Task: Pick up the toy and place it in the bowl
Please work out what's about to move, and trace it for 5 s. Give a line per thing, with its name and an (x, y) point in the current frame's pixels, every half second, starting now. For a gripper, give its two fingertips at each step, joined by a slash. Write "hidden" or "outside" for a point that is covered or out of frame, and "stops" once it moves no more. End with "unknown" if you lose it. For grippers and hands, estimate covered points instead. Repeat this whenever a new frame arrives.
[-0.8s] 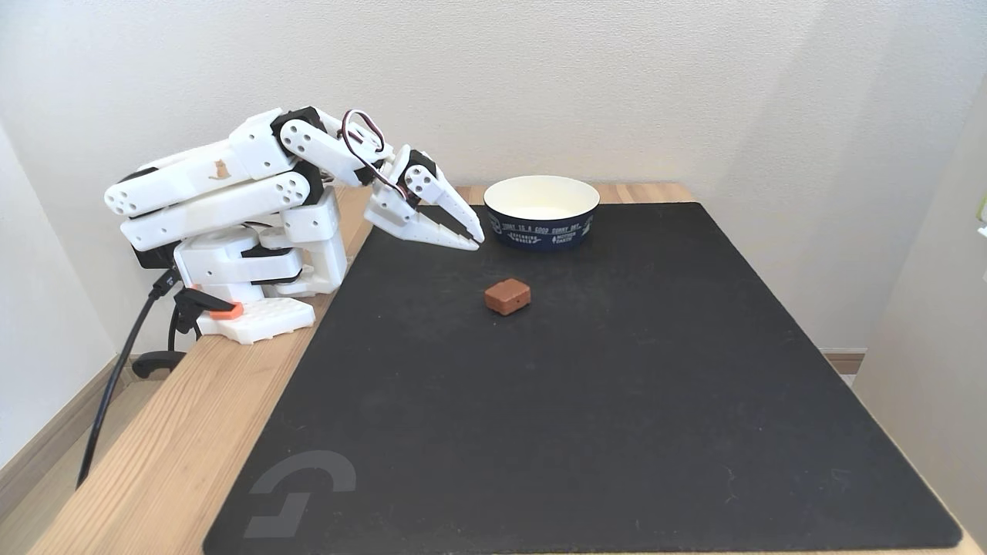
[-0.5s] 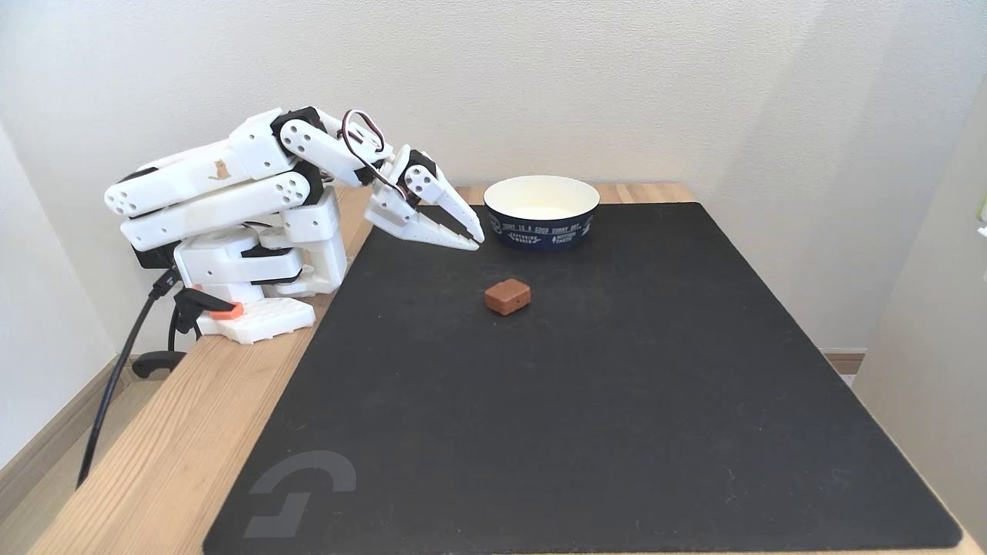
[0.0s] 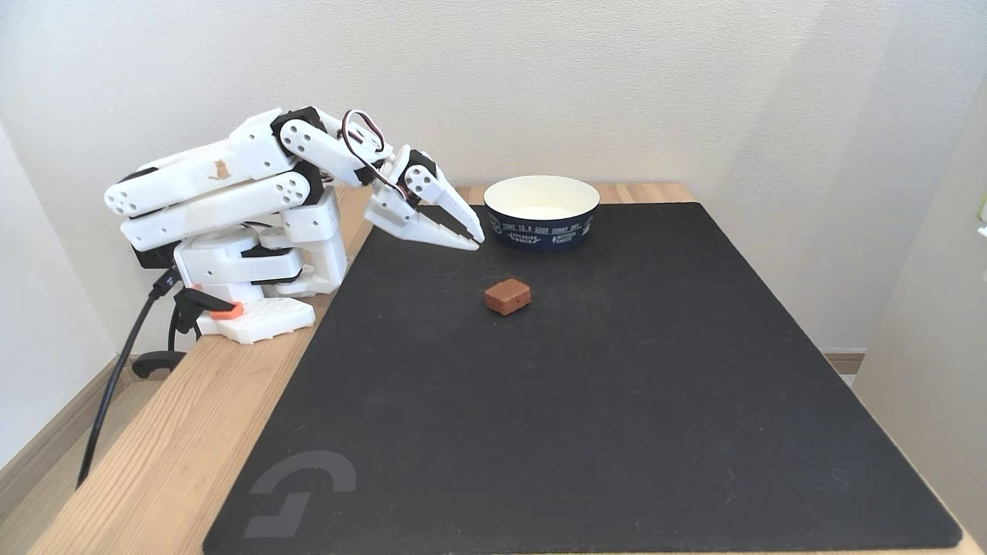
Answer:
brown toy block: (507, 296) (507, 296) (507, 296) (507, 296) (507, 296) (507, 296) (507, 296) (507, 296) (507, 296) (518, 257) (536, 192)
white robot gripper: (478, 247)/(481, 239) (478, 247)/(481, 239) (478, 247)/(481, 239) (479, 246)/(501, 216) (478, 251)/(526, 203) (470, 277)/(536, 275) (472, 286)/(542, 303) (481, 282)/(546, 302) (486, 291)/(543, 313) (500, 260)/(546, 268) (522, 203)/(555, 186)

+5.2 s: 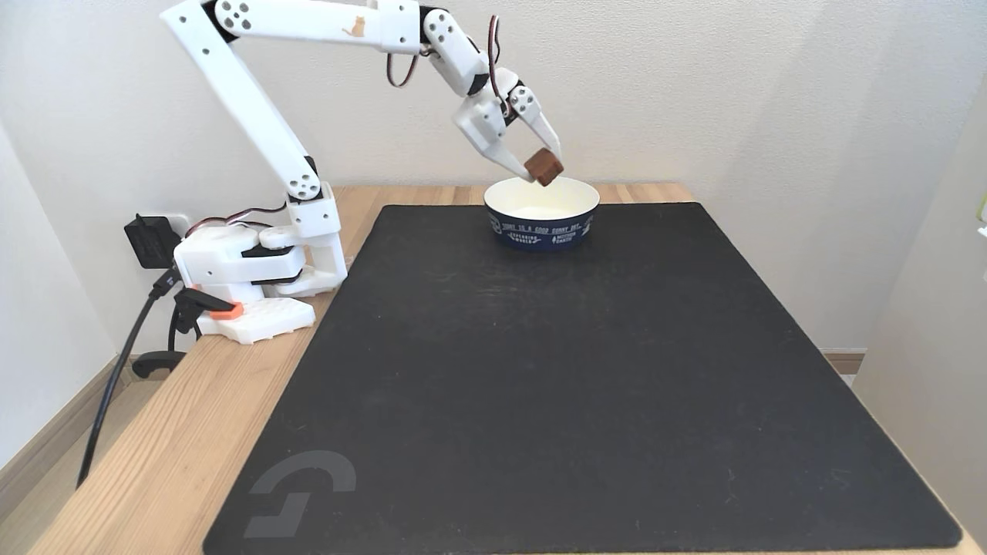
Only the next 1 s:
brown toy block: (543, 166) (568, 214) (555, 216)
white robot gripper: (531, 180)/(558, 153) (518, 188)/(547, 146) (501, 219)/(509, 208)

